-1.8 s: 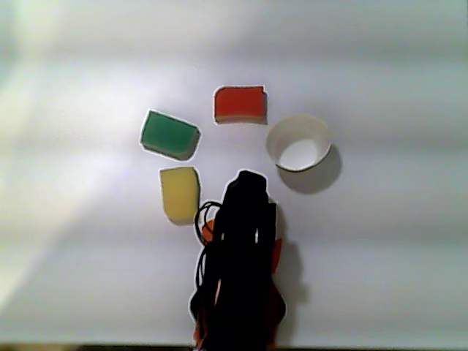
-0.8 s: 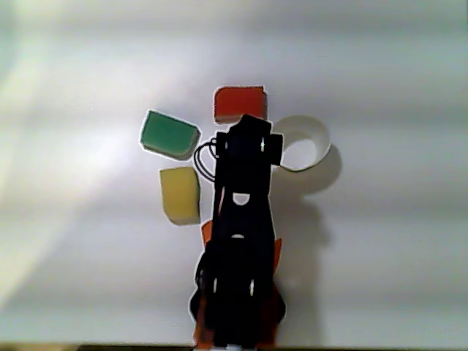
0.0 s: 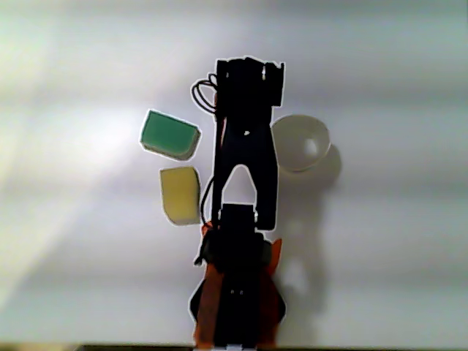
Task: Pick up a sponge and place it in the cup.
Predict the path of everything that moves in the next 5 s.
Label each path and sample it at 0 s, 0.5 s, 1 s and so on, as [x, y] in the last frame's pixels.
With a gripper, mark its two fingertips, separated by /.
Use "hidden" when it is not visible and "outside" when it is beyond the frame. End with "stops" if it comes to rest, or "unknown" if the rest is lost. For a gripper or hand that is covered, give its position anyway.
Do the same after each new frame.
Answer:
red sponge: [240, 105] [240, 105] [240, 105] [240, 105] hidden hidden hidden [244, 103] [267, 108] [291, 114] [301, 128]
black robot gripper: [246, 102]/[244, 142] [248, 102]/[244, 157] [234, 79]/[232, 126] [230, 73]/[225, 116] [234, 81]/[227, 126] [237, 89]/[232, 131] [236, 92]/[233, 125] [240, 96]/[239, 120] [264, 100]/[262, 121] [289, 104]/[285, 123] [299, 116]/[293, 137]

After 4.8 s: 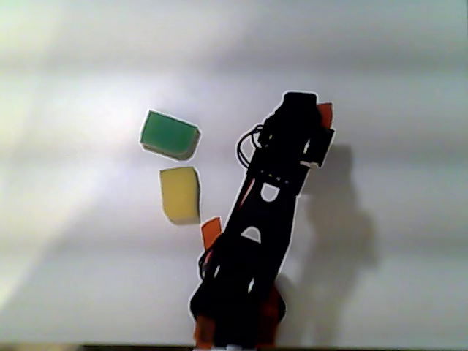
red sponge: [303, 122] [298, 136] [298, 143] stops
black robot gripper: [301, 113]/[296, 130] [295, 121]/[287, 148] [291, 115]/[282, 152] [274, 129]/[268, 154] [256, 144]/[254, 157] [241, 167]/[241, 176] [245, 173]/[244, 182] stops

